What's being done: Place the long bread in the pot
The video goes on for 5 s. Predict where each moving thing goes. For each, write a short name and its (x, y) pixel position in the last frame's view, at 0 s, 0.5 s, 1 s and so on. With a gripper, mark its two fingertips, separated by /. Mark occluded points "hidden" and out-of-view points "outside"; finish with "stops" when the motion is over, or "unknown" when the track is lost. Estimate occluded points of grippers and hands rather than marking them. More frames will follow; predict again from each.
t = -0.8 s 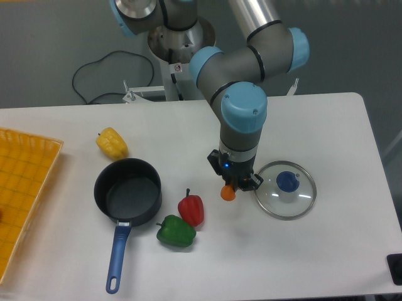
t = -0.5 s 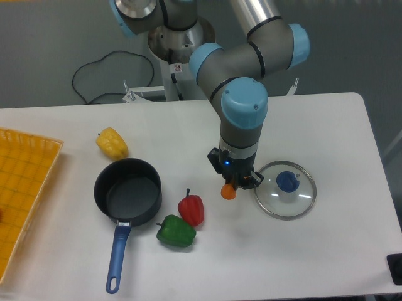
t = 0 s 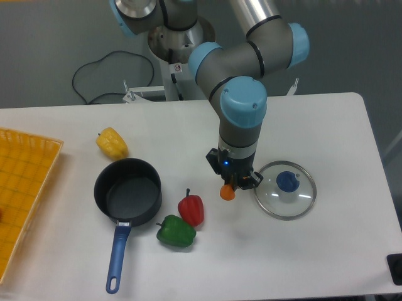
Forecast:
long orange bread loaf: (232, 170) (210, 171) (188, 173) (169, 174) (157, 175) (153, 180) (149, 184) (142, 189) (138, 195) (135, 199) (131, 201)
gripper: (236, 188)/(228, 183) (230, 191)/(221, 186) (208, 192)/(199, 188) (177, 193)/(168, 189) (168, 190)/(158, 186) (173, 195)/(162, 191) (170, 200)/(159, 197) (162, 205)/(151, 202) (158, 210)/(147, 207) (150, 217)/(139, 214) (142, 221)/(131, 218)

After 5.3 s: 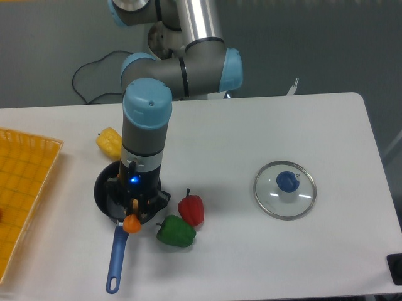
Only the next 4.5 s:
long orange bread loaf: (128, 200) (128, 202) (127, 203) (126, 202) (126, 201) (127, 205) (129, 212) stops
gripper: (140, 219)/(129, 215) (140, 221)/(128, 217) (136, 221)/(125, 217) (137, 222)/(125, 218) (137, 221)/(123, 215) (144, 221)/(116, 212) (144, 221)/(116, 211) (155, 221)/(122, 207) (192, 215)/(159, 199) (238, 194)/(210, 172)

